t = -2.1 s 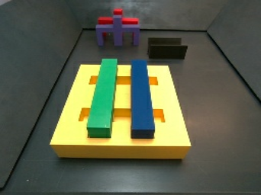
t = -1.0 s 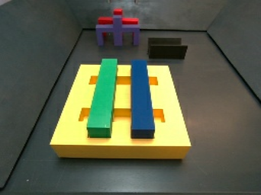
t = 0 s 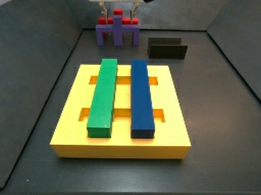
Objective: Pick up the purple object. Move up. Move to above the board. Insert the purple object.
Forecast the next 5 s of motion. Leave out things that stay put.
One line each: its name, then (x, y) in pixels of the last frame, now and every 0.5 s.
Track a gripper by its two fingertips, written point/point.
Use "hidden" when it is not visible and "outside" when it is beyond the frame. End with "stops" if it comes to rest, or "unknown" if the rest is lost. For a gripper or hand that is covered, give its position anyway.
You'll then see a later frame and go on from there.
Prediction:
purple three-legged block: (118, 31) (118, 31) (118, 31) (119, 30) (122, 30) (123, 29) hidden hidden hidden hidden hidden
robot gripper: (107, 23)/(131, 24) (106, 25)/(131, 26) (109, 26)/(128, 26) (114, 25)/(125, 25) (116, 25)/(127, 25) (117, 24)/(128, 25) outside outside outside outside outside

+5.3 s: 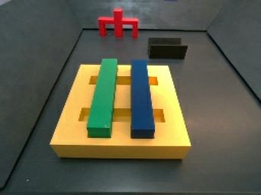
purple three-legged block: (124, 0) (129, 1) (131, 37) (127, 51) (123, 65) (120, 75) (120, 78) (120, 80) (122, 76) (121, 76) (121, 79)
robot gripper: outside outside (116, 23)/(147, 23) (112, 40)/(141, 40) (108, 57)/(136, 56) (104, 69)/(132, 68) (105, 73)/(132, 71) (105, 75)/(132, 73) (107, 72)/(135, 70) (106, 72)/(134, 69) (107, 75)/(134, 72)

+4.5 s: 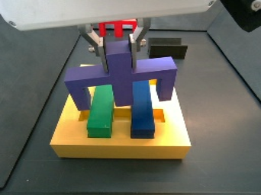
purple three-legged block: (121, 76) (121, 79) (122, 77) (122, 76) (123, 74) (122, 84) (120, 93) (119, 97) stops
robot gripper: (106, 72)/(134, 69) (107, 75)/(134, 72) (108, 74)/(135, 71) (108, 72)/(136, 70) (109, 71)/(137, 68) (108, 81)/(135, 79) (107, 90)/(134, 89) (107, 94)/(132, 94) (107, 95)/(133, 94) (107, 97)/(133, 97) (108, 98)/(133, 97)

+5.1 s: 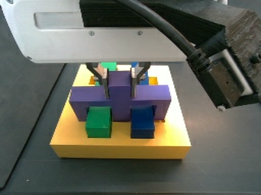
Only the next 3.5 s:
robot gripper: (108, 98)/(133, 97) (110, 97)/(135, 96) (109, 99)/(135, 98) (109, 96)/(136, 96) (110, 92)/(137, 93) (109, 92)/(136, 93) (109, 93)/(136, 94) (110, 94)/(135, 95)

